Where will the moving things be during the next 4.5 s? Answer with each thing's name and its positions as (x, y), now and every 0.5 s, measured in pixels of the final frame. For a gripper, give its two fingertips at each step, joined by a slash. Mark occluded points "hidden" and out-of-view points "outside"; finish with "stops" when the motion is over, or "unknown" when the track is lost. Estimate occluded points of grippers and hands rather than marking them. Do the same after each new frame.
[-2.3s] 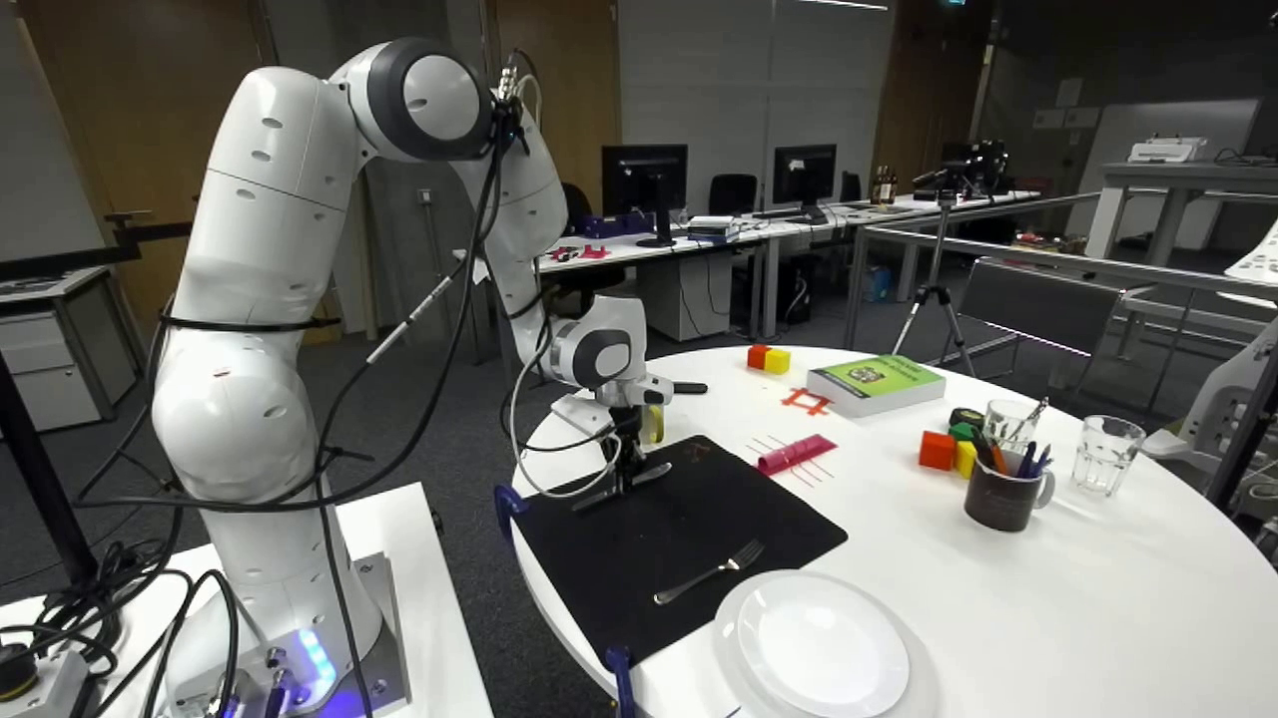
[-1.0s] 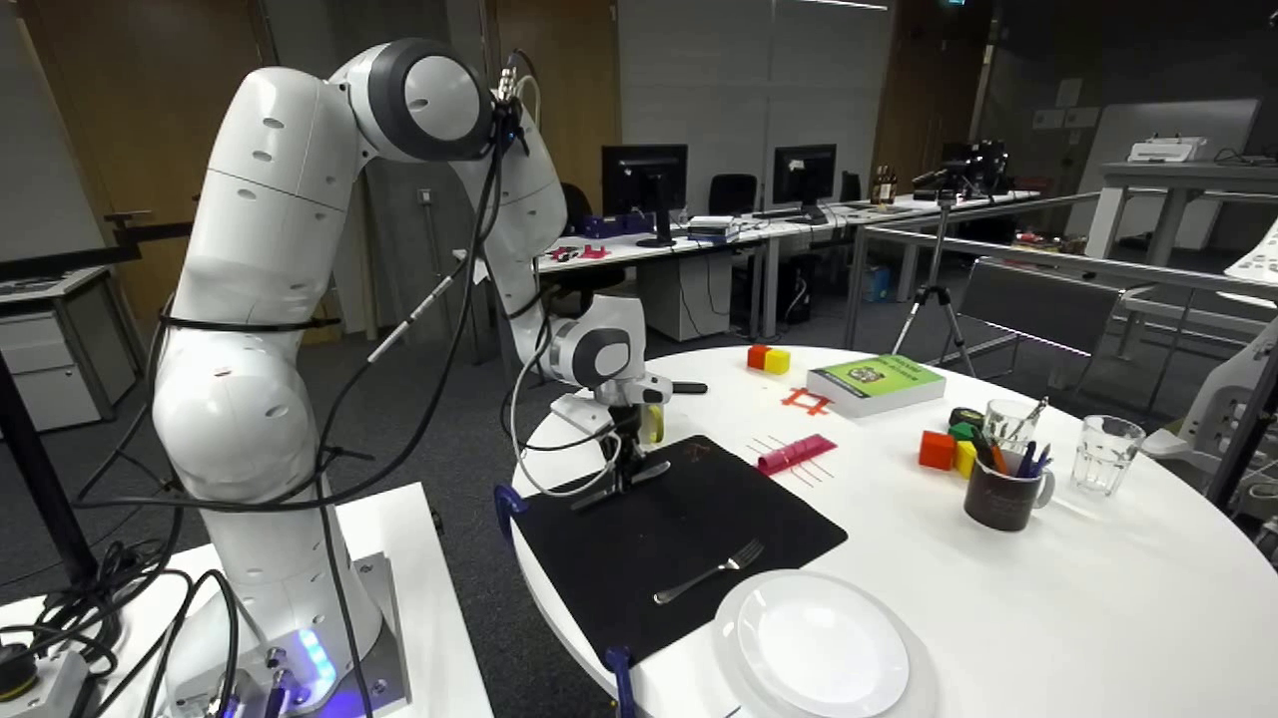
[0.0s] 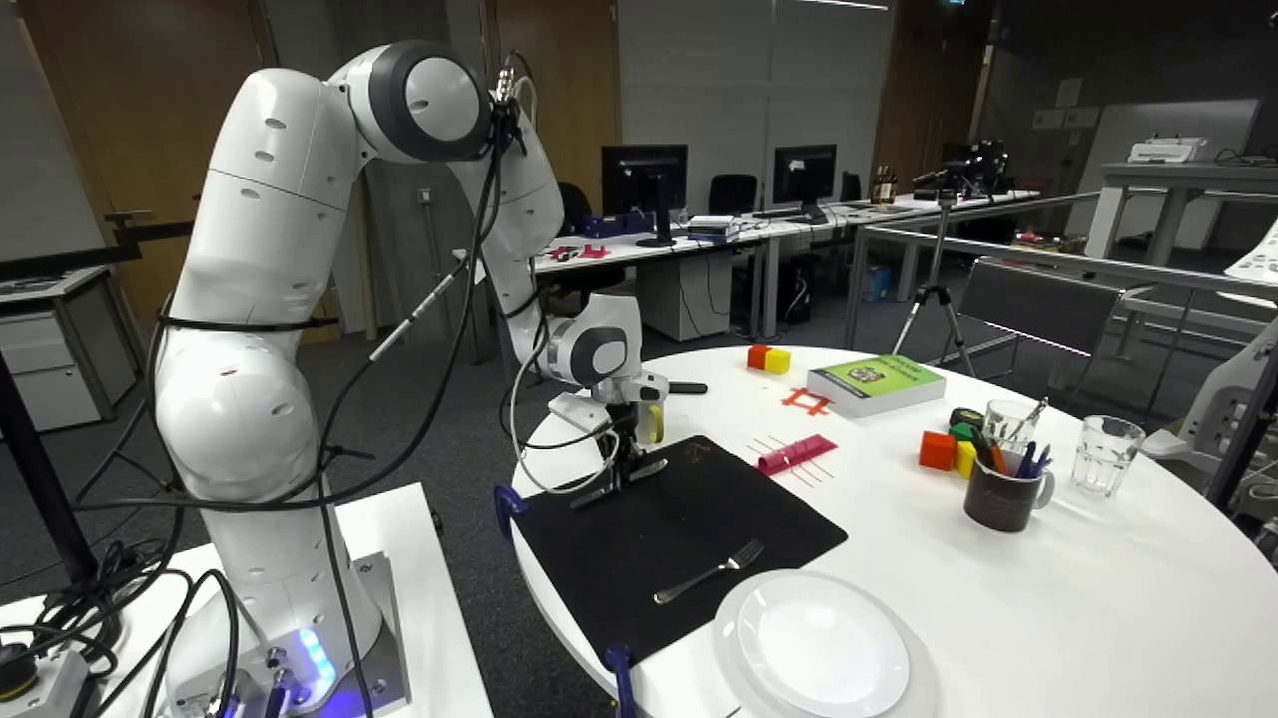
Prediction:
gripper: (623, 487)/(619, 484) (633, 493)/(612, 479) (638, 492)/(610, 472) (643, 480)/(618, 459) (656, 447)/(630, 427) (659, 417)/(632, 399) (653, 402)/(625, 384) (653, 394)/(623, 376) (645, 391)/(614, 374) (637, 390)/(604, 373)

